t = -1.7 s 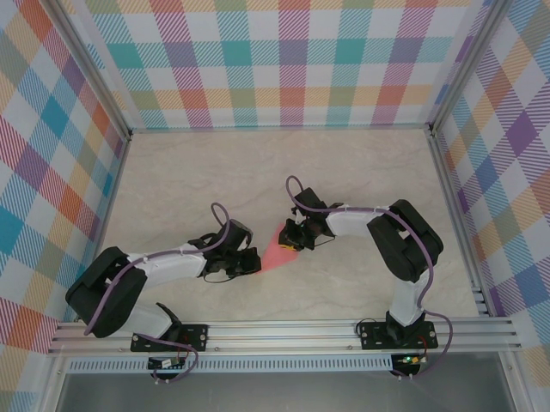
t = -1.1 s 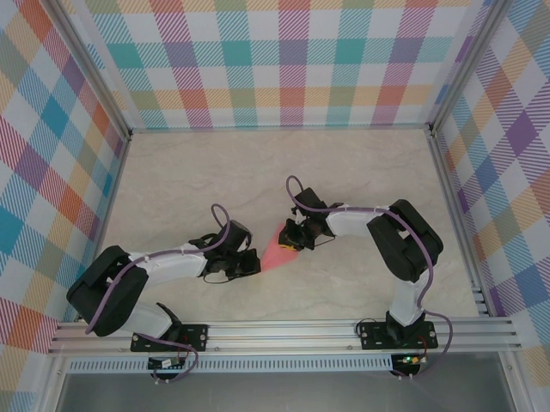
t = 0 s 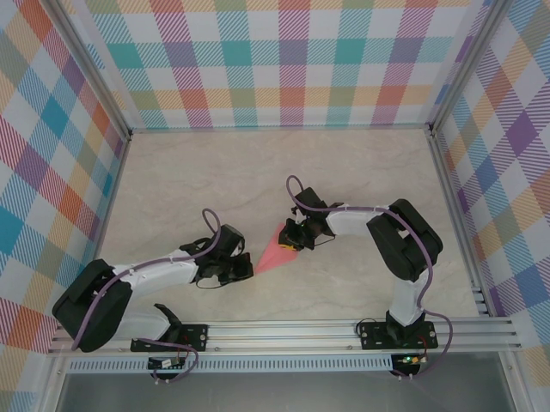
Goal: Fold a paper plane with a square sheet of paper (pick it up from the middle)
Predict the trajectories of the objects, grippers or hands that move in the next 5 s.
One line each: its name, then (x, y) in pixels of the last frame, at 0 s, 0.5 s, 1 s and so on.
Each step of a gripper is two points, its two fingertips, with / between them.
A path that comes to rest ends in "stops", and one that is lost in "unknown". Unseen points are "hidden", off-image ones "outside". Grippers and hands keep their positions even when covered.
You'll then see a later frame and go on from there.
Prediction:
robot's left gripper: (251, 274)/(251, 274) (268, 256)/(268, 256) (269, 261)/(269, 261) (264, 265)/(264, 265) (252, 271)/(252, 271) (252, 265)/(252, 265) (259, 267)/(259, 267) (257, 270)/(257, 270) (258, 269)/(258, 269) stops
robot's right gripper: (280, 246)/(283, 247) (280, 246)/(283, 247) (280, 245)/(283, 247) (281, 246)/(284, 247) (281, 246)/(284, 247) (281, 245)/(284, 246) (281, 245)/(284, 246) (281, 244)/(284, 245) (269, 244)/(272, 245) (264, 258)/(265, 258) (264, 260)/(266, 260)

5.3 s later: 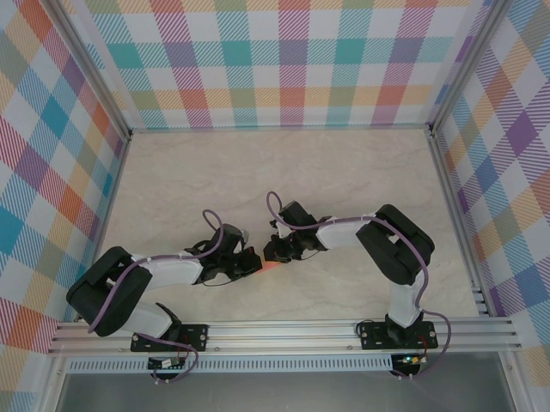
pink folded paper: (283, 246) (283, 246) (283, 246) (283, 246) (282, 247) (281, 247) (279, 241) (273, 225) (270, 214) (270, 216) (247, 217)
robot's left gripper: (261, 266)/(261, 266) (260, 266)/(260, 266) (259, 267)/(259, 267) (253, 267)/(260, 265) (245, 250)/(261, 243) (239, 249)/(257, 241) (236, 249)/(255, 237) (246, 238)/(260, 221) (257, 224)/(262, 213) (260, 220)/(261, 217) (247, 221)/(247, 221)
robot's right gripper: (264, 260)/(266, 260) (272, 252)/(274, 252) (291, 234)/(293, 235) (305, 219)/(312, 222) (291, 235)/(302, 241) (284, 239)/(292, 244) (277, 233)/(278, 233) (272, 205)/(273, 206) (270, 203)/(270, 204) (268, 205)/(269, 207) (285, 210)/(296, 218)

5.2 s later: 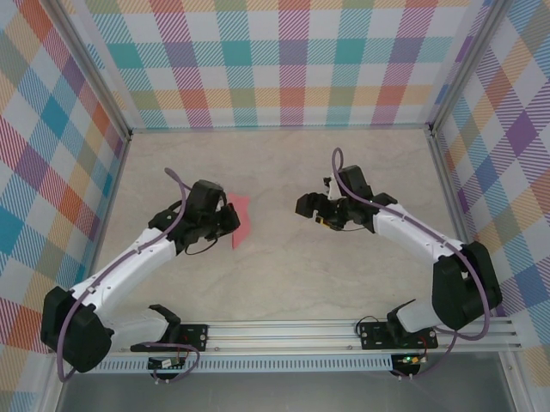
pink folded paper: (235, 218) (237, 220) (242, 235) (243, 235) (244, 237) (246, 238) (261, 244) stops
robot's left gripper: (236, 221)/(237, 221) (229, 223)/(230, 223) (242, 230)/(261, 233) (203, 233)/(228, 223) (187, 250)/(213, 235) (192, 250)/(217, 235) (202, 251)/(226, 236) (210, 252)/(232, 237) (227, 253)/(242, 240) (245, 257)/(258, 247) (250, 258)/(260, 250)
robot's right gripper: (296, 211)/(315, 220) (315, 221)/(340, 230) (322, 226)/(347, 236) (279, 239)/(293, 241) (240, 246)/(249, 246) (249, 251)/(257, 250) (265, 249)/(273, 248) (264, 246)/(272, 246) (269, 247)/(276, 248) stops

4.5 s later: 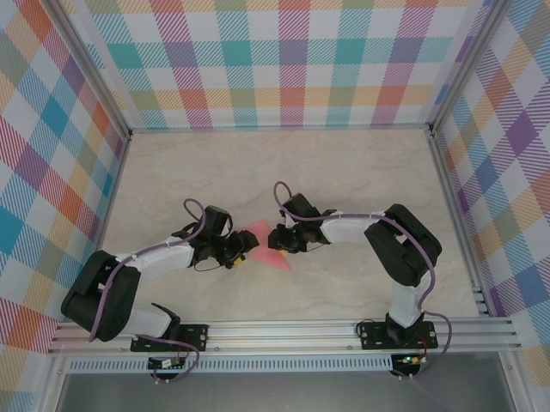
robot's left gripper: (245, 257)/(258, 247) (250, 258)/(260, 250) (252, 257)/(261, 249) (256, 252)/(259, 249) (260, 247)/(260, 247) (261, 244)/(261, 243) (260, 244)/(260, 244) (259, 243)/(260, 242) (243, 241)/(255, 232) (242, 244)/(255, 234) (251, 244)/(261, 236)
robot's right gripper: (270, 246)/(277, 248) (270, 246)/(277, 248) (270, 246)/(277, 248) (269, 244)/(279, 247) (276, 237)/(289, 236) (272, 253)/(283, 242) (267, 259)/(274, 247) (270, 253)/(273, 249) (271, 251)/(273, 249) (275, 246)/(275, 246) (270, 246)/(270, 246)

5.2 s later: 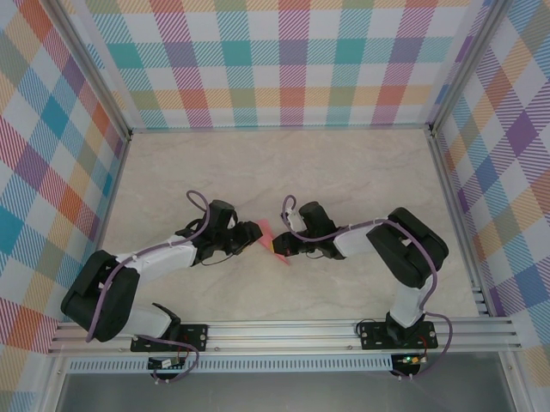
robot's left gripper: (253, 242)/(261, 235) (257, 239)/(263, 235) (261, 239)/(266, 236) (264, 239)/(268, 237) (266, 240)/(269, 238) (266, 240)/(269, 239) (265, 242)/(268, 241) (265, 242)/(268, 241) (266, 242)/(268, 241) (267, 237)/(271, 235) (271, 240)/(274, 239)

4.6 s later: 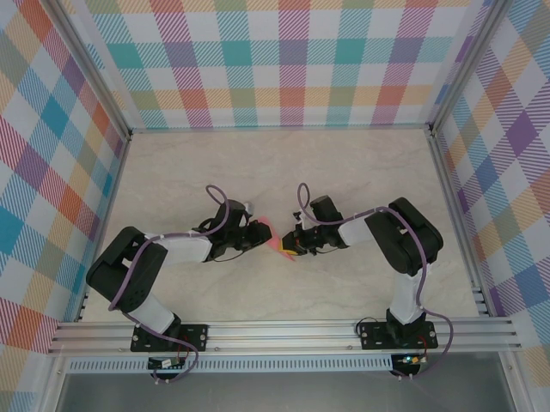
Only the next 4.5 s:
robot's left gripper: (268, 237)/(272, 235) (272, 243)/(275, 242) (272, 244)/(275, 243) (271, 245)/(273, 244) (272, 244)/(274, 243) (276, 243)/(280, 241) stops

